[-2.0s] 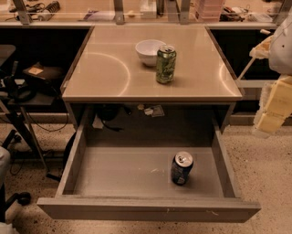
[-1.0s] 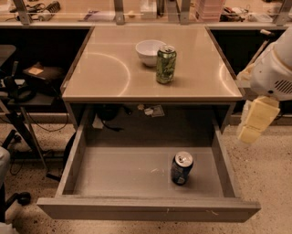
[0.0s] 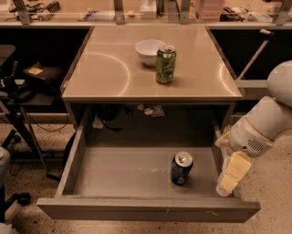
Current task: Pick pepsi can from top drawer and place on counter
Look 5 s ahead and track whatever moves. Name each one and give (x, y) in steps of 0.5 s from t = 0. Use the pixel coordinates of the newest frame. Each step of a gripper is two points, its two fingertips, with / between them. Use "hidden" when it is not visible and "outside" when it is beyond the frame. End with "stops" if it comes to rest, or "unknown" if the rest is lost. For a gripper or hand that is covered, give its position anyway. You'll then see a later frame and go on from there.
robot gripper: (221, 193)/(216, 144) (220, 194)/(212, 146) (215, 195)/(205, 153) (205, 190)/(198, 155) (199, 186)/(200, 154) (194, 181)/(201, 151) (193, 176)/(203, 148) (185, 172)/(203, 150) (177, 160)/(203, 145) (174, 171)/(203, 148) (167, 173)/(201, 147)

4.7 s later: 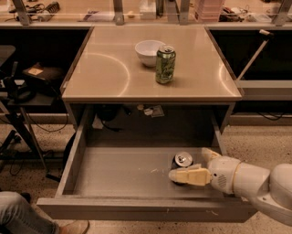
robot gripper: (170, 175)/(203, 150) (166, 172)/(201, 146) (157, 169)/(196, 142) (146, 166)/(189, 139) (140, 168)/(185, 138) (138, 169)/(183, 138) (138, 166)/(181, 137) (138, 162)/(190, 127) (136, 160)/(193, 122) (140, 158)/(196, 122) (155, 157)/(209, 129)

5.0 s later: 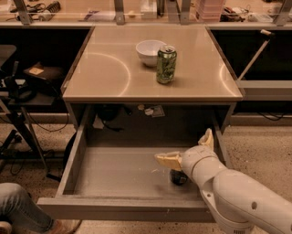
dark blue pepsi can: (182, 168) (182, 168) (182, 168) (182, 168) (179, 168) (177, 167) (183, 156) (199, 135) (214, 104) (223, 78) (229, 60)
robot gripper: (155, 157)/(209, 129) (156, 158)/(210, 133) (154, 161)/(207, 138) (151, 164)/(203, 144) (151, 162)/(193, 146) (157, 158)/(188, 146) (166, 145)/(191, 137) (182, 121)/(206, 114) (196, 87)/(225, 79) (204, 61)/(236, 52) (210, 45)/(241, 34)

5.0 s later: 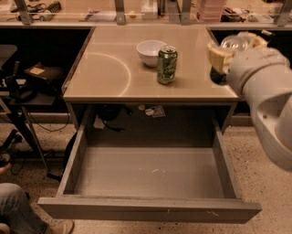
dark blue pepsi can: (229, 60) (226, 33) (224, 6) (206, 12) (188, 18) (200, 27) (199, 43) (193, 52) (199, 53) (204, 57) (205, 63)
robot gripper: (210, 45)/(241, 34) (211, 22)/(239, 17) (211, 0)/(237, 0) (193, 0)/(217, 0) (175, 0)/(198, 0) (187, 9)/(210, 5) (187, 26)/(209, 21) (182, 35)/(202, 30) (188, 36)/(209, 32) (194, 41)/(214, 37) (196, 47)/(215, 43)

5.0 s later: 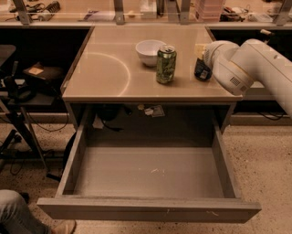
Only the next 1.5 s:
robot gripper: (196, 47)/(215, 43) (195, 47)/(215, 43) (195, 47)/(214, 43) (188, 48)/(220, 43)

